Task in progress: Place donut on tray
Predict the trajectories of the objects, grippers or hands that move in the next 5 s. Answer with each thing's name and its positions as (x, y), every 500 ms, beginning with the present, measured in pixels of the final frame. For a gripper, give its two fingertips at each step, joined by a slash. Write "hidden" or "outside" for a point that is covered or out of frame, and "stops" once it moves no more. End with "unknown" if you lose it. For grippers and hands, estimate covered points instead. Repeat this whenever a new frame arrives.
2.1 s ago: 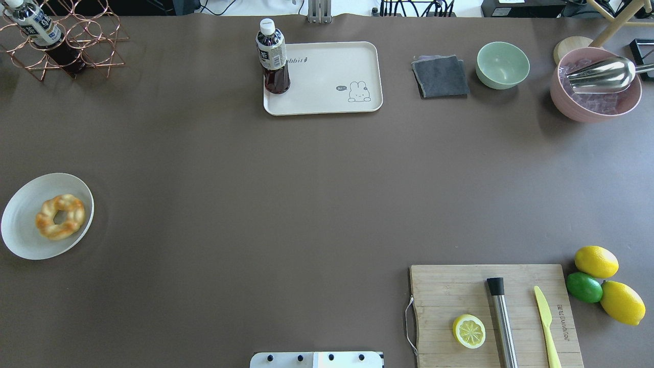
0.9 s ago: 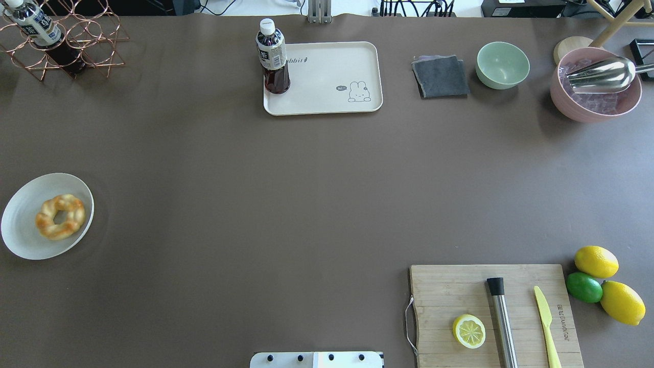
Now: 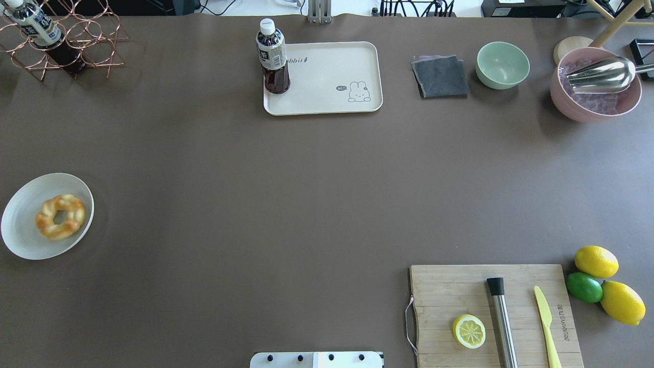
robot's left gripper: outside outside outside outside outside outside outside outside/(10, 190) outside/(14, 196) outside/(18, 204) outside/(18, 208)
robot's right gripper: outside outside outside outside outside outside outside outside (631, 150)/outside (588, 138)/(615, 138) (569, 130)/(597, 130)

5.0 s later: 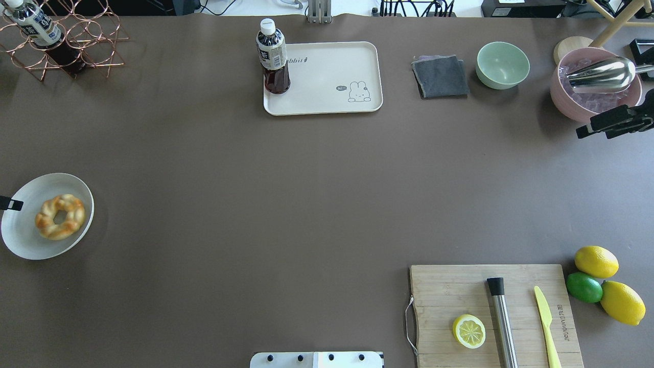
white round plate: (47, 216) (53, 218) (61, 219) (91, 201) (135, 167) (197, 140) (272, 142) (324, 156) (348, 168) (353, 173) (353, 172)
golden twisted donut: (60, 217) (66, 219) (74, 220) (103, 202) (147, 167) (207, 140) (279, 140) (329, 152) (351, 164) (357, 169) (357, 169)
robot's left gripper: outside/(17, 208) (9, 208)/(20, 211) (26, 210)/(27, 210) (51, 197)/(52, 197) (101, 165)/(102, 165) (157, 138)/(158, 138) (224, 143)/(225, 143) (280, 157)/(282, 157) (302, 173)/(303, 173) stops
robot's right gripper: (569, 129)/(596, 130) (558, 125)/(585, 125) (553, 124)/(580, 125) (538, 109)/(565, 113) (481, 91)/(510, 99) (392, 94)/(425, 106) (378, 113)/(411, 128) (385, 122)/(418, 138) (380, 130)/(412, 146) (382, 139)/(409, 152) (389, 145)/(413, 156)

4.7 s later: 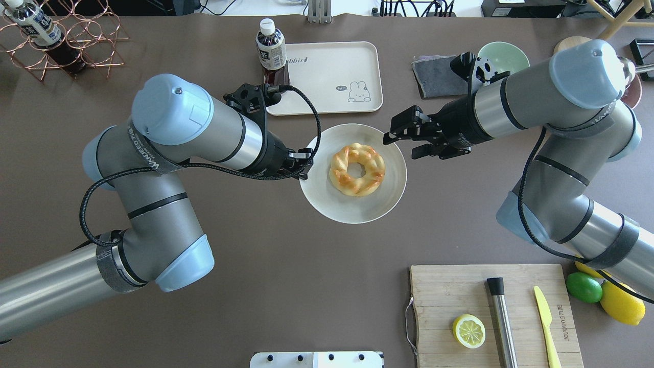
white round plate: (353, 174) (353, 171) (354, 169) (353, 165) (352, 165) (352, 163) (355, 159) (354, 154) (355, 152) (361, 148) (371, 134)
golden twisted donut: (357, 170) (357, 168) (358, 165) (356, 162) (355, 162) (355, 160) (356, 157) (356, 152) (358, 150) (364, 146) (374, 133)
robot's left gripper: (302, 175)/(304, 175) (302, 173)/(303, 173) (304, 171)/(305, 170) (302, 168)/(303, 167) (301, 168)/(302, 167) (301, 168)/(303, 167) (301, 169)/(304, 168) (290, 177)/(322, 172) (284, 173)/(323, 166) (280, 164)/(319, 156) (267, 159)/(306, 151)
robot's right gripper: (386, 141)/(411, 154) (388, 151)/(413, 162) (388, 160)/(411, 170) (389, 161)/(401, 166) (390, 159)/(402, 164) (394, 159)/(400, 162) (400, 158)/(402, 159) (398, 157)/(400, 157) (401, 154)/(402, 155) (403, 157)/(405, 158) (415, 147)/(417, 148)

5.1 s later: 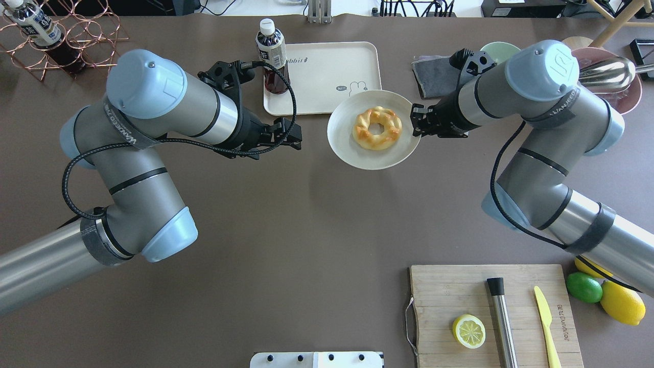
white round plate: (374, 130) (359, 90) (341, 66) (340, 62) (336, 66) stops
golden twisted donut: (377, 129) (362, 90) (344, 66) (342, 62) (338, 66) stops
robot's left gripper: (260, 155)/(298, 146) (216, 133)/(254, 125) (170, 112)/(208, 109) (161, 108)/(200, 105) (160, 106)/(199, 103) (162, 106)/(200, 102) (152, 102)/(190, 101) (107, 96)/(145, 94) (78, 102)/(117, 99) (14, 104)/(56, 109) outside
robot's right gripper: (415, 135)/(417, 135) (398, 94)/(399, 95) (376, 70)/(378, 70) (375, 65)/(377, 66) (370, 66)/(373, 67) (375, 53)/(401, 65) (432, 56)/(469, 70) (548, 114)/(590, 111) outside outside outside

